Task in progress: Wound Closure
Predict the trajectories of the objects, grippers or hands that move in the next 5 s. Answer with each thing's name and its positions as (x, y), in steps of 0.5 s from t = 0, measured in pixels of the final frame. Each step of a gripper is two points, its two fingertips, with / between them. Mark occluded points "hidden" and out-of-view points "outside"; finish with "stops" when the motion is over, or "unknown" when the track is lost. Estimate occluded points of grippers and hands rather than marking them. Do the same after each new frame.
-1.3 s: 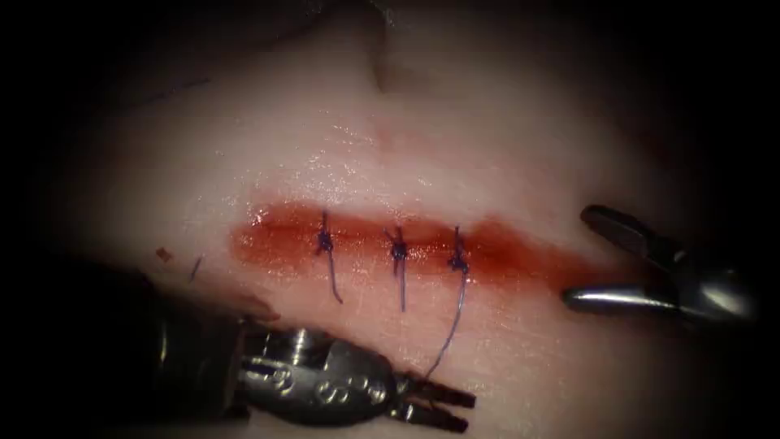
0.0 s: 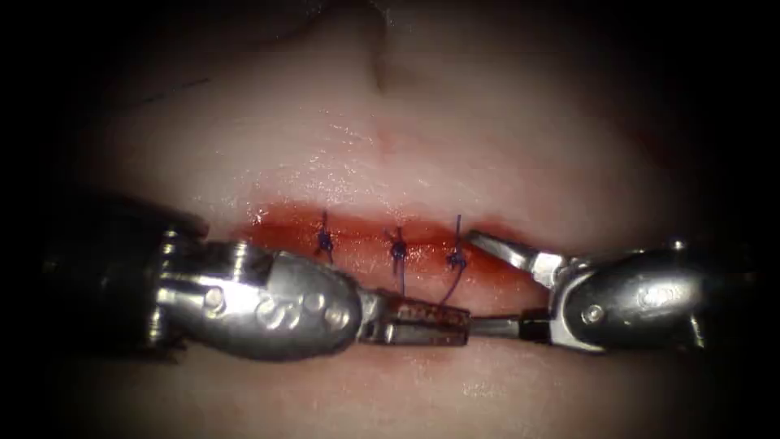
short purple suture end: (427, 320) (429, 323) (430, 325) (429, 323) (423, 314) (404, 359) (371, 387) (346, 340) hidden hidden hidden
curved purple suture scrap: hidden hidden hidden hidden hidden hidden (194, 307) (194, 312) (193, 322) (193, 330) (193, 330)
left gripper: (468, 317)/(466, 338) (473, 320)/(471, 342) (477, 326)/(475, 347) (479, 331)/(476, 350) (473, 332)/(471, 351) (466, 343)/(463, 362) outside (351, 317)/(352, 324) (225, 265)/(223, 273) (125, 217)/(122, 232) (134, 187)/(134, 231)
right gripper: (468, 237)/(453, 326) (408, 230)/(409, 323) (380, 231)/(387, 319) (370, 266)/(372, 290) (384, 271)/(384, 281) (532, 216)/(512, 310) (580, 198)/(559, 292) (575, 202)/(554, 295) (572, 206)/(550, 299) (570, 211)/(546, 305) (572, 219)/(546, 319)

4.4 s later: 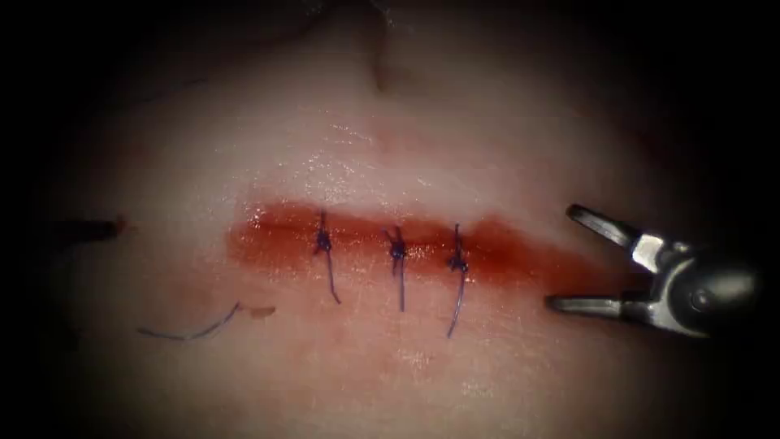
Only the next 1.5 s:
left gripper: (123, 223)/(119, 232) (132, 193)/(132, 231) (141, 162)/(144, 230) (147, 138)/(154, 229)
right gripper: (569, 210)/(546, 302) (572, 217)/(546, 316) (574, 225)/(546, 330) (576, 230)/(546, 341)

